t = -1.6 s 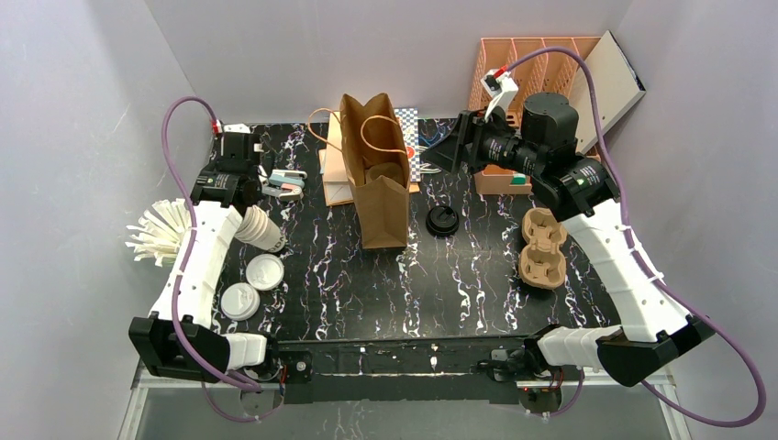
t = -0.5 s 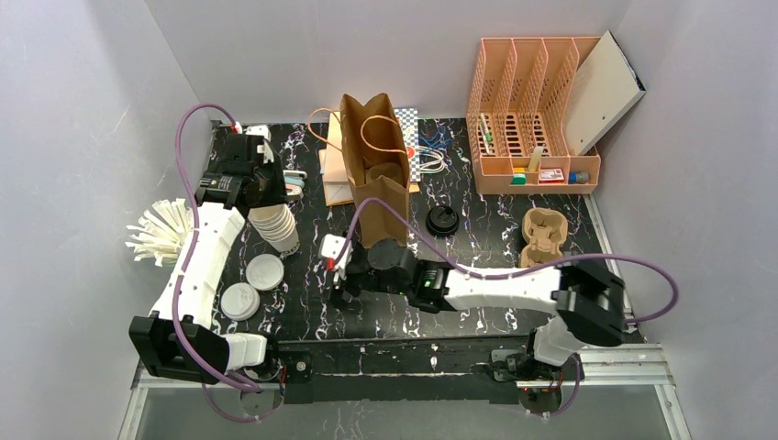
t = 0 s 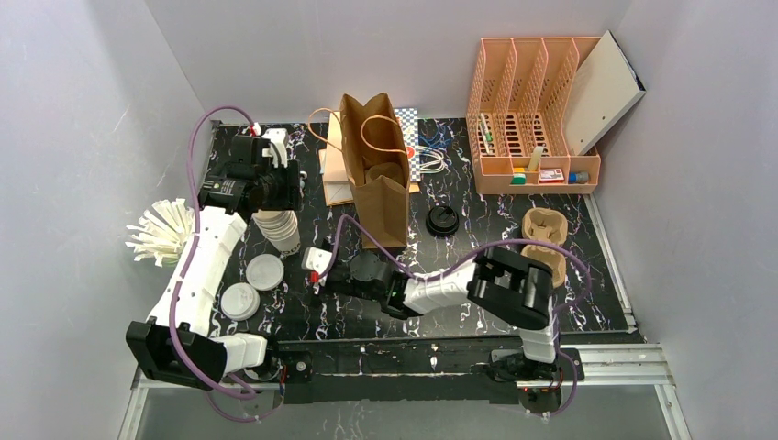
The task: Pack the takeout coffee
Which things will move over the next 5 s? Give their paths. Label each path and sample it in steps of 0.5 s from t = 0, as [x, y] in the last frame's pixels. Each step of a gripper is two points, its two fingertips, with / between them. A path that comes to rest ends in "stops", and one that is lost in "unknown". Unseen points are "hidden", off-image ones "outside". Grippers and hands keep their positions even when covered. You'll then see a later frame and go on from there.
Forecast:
green paper cup: [274, 220] [274, 221] [275, 221] [274, 222] [273, 220] [268, 198] [257, 173] [267, 179] [297, 217] [332, 260] hidden
robot's left gripper: [281, 201]/[300, 201] [281, 207]/[295, 208] [284, 206]/[291, 206] [285, 208]/[286, 208] [283, 205]/[285, 206] [281, 195]/[282, 195] [257, 155]/[259, 155] [256, 171]/[258, 171] [302, 208]/[304, 209] [330, 249]/[331, 250] [387, 282]/[389, 283]
robot's right gripper: [290, 287]/[301, 251] [276, 256]/[294, 223] [271, 232]/[291, 202] [264, 227]/[285, 198] [264, 226]/[283, 198] [265, 222]/[285, 197] [265, 223]/[286, 195] [271, 231]/[294, 199] [325, 245]/[350, 211] [382, 246]/[409, 223] [457, 223]/[483, 224]

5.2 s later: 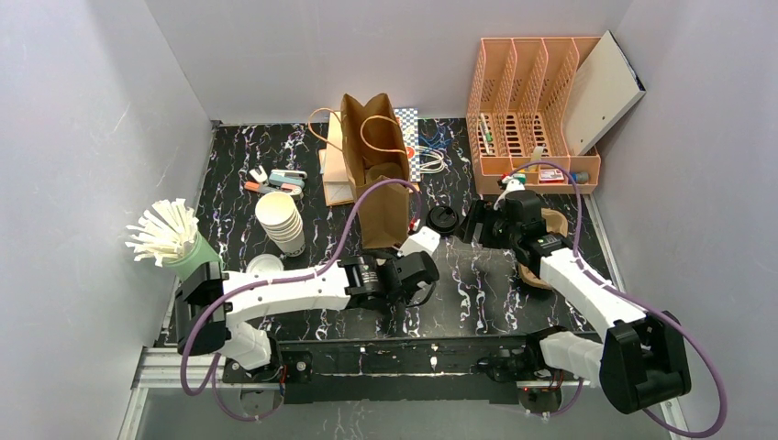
robot's left gripper: [396, 276]/[407, 282] [371, 259]/[387, 265] [303, 261]/[313, 262] [294, 259]/[302, 258] [278, 262]/[286, 257] [266, 273]/[275, 264] [272, 265]/[278, 257] [274, 262]/[279, 255] [275, 263]/[277, 260] [267, 255]/[268, 254] [259, 249]/[260, 248]

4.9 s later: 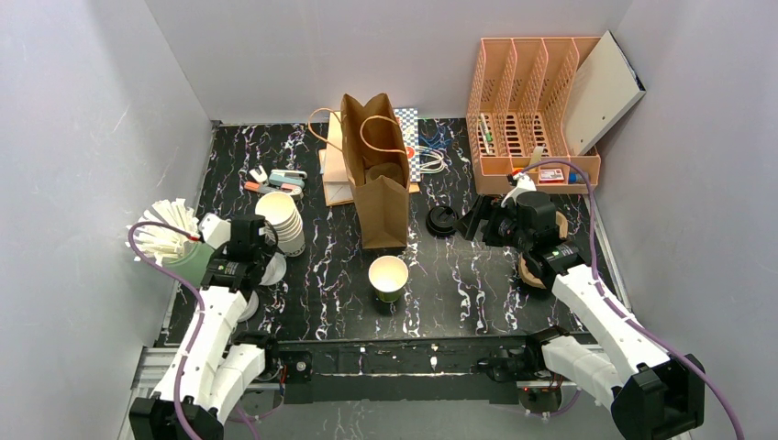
robot's left gripper: [260, 251]/[261, 250] [257, 245]/[258, 243] [260, 246]/[261, 245] [260, 262]/[268, 254] [262, 269]/[270, 259] [269, 285]/[274, 276] [269, 281]/[274, 273] [267, 282]/[270, 274] [267, 287]/[270, 281] [262, 282]/[263, 281] [265, 282]/[270, 272]

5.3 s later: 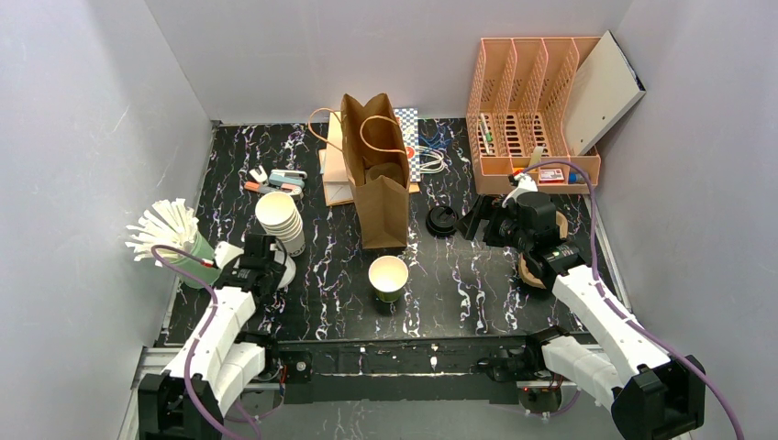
white cup lid: [277, 270] [275, 270] hidden hidden hidden hidden [274, 269] [276, 268] [278, 263] [309, 251] [339, 234]
white cup lid: [277, 271] [275, 271] hidden hidden hidden hidden [274, 270] [276, 269] [278, 264] [309, 252] [340, 235]
robot's left gripper: [270, 282]/[276, 272] [272, 287]/[276, 276] [278, 287]/[281, 282] [289, 289]/[292, 283] [276, 284]/[291, 261] [272, 286]/[280, 268] [270, 292]/[277, 273] [271, 283]/[272, 280] [264, 280]/[264, 279] [301, 266]/[302, 265] [330, 243]/[331, 242]
robot's right gripper: [456, 223]/[484, 227] [456, 223]/[484, 228] [456, 223]/[483, 228] [454, 225]/[481, 229] [453, 225]/[479, 230] [454, 224]/[481, 229] [455, 224]/[482, 228] [455, 224]/[481, 229] [454, 222]/[480, 226] [395, 252]/[417, 244] [373, 263]/[389, 247]

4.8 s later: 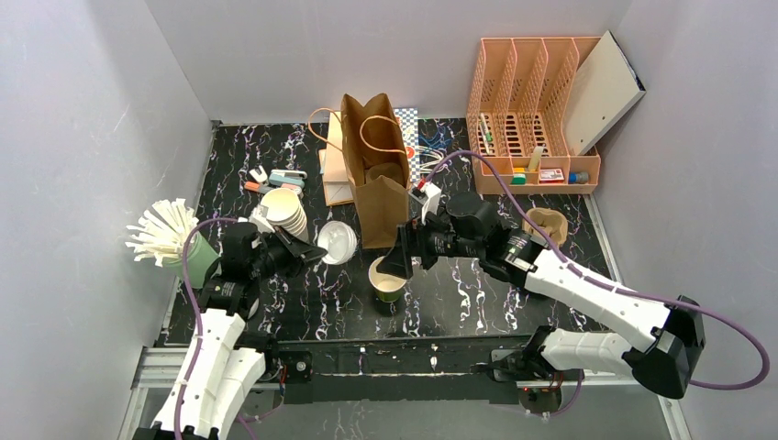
white cup lid: [337, 242] [345, 218] [319, 200] [288, 202] [257, 189] [270, 195] [322, 221] [330, 250] [328, 260] [330, 266] [328, 267]
white cup lid: [337, 243] [348, 218] [321, 201] [289, 203] [257, 190] [270, 196] [322, 222] [330, 251] [328, 261] [330, 268] [328, 269]
robot's left gripper: [324, 251]/[325, 250] [336, 223]/[336, 222] [306, 200]/[307, 199] [274, 211]/[275, 210] [229, 187]/[231, 186] [254, 186]/[256, 185] [319, 206]/[321, 206] [323, 240]/[324, 241] [320, 251]/[321, 252] [324, 253]/[329, 257] [326, 248]/[337, 252]
robot's right gripper: [377, 266]/[396, 251] [371, 252]/[383, 233] [378, 234]/[397, 216] [406, 217]/[430, 203] [406, 217]/[430, 203] [411, 219]/[435, 205] [423, 217]/[449, 204] stops

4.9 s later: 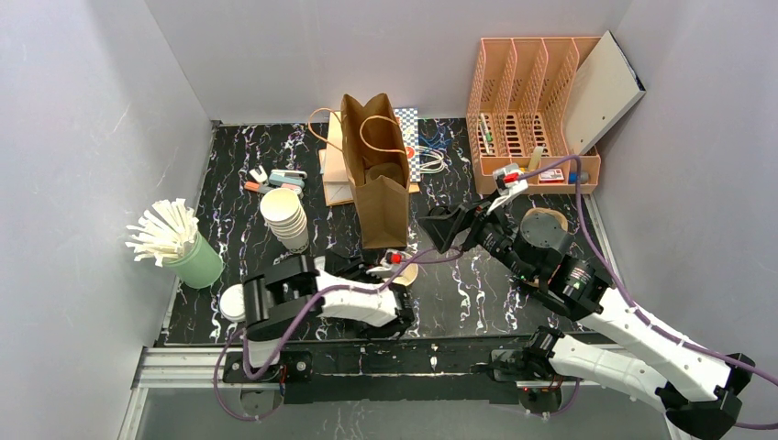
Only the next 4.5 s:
green paper cup: [397, 275] [397, 275] [397, 275] [402, 270] [421, 249] stops
white cup lid: [328, 267] hidden hidden [325, 276] [325, 276] [325, 276] [326, 276] [329, 271] [362, 253] [393, 233]
robot's left gripper: [328, 249]/[338, 253] [309, 260]/[325, 261] [323, 274]/[336, 274] [325, 273]/[337, 273] [327, 278]/[338, 279] [335, 276]/[338, 276] [337, 273]/[338, 273] [343, 256]/[345, 256] [372, 248]/[373, 248] [393, 227]/[394, 227]
robot's right gripper: [420, 217]/[448, 205] [414, 223]/[444, 214] [410, 254]/[432, 247] [413, 262]/[416, 261] [439, 238]/[439, 238] [434, 235]/[444, 234] [429, 231]/[449, 227] [415, 234]/[438, 225] [407, 252]/[424, 234] [409, 259]/[417, 233]

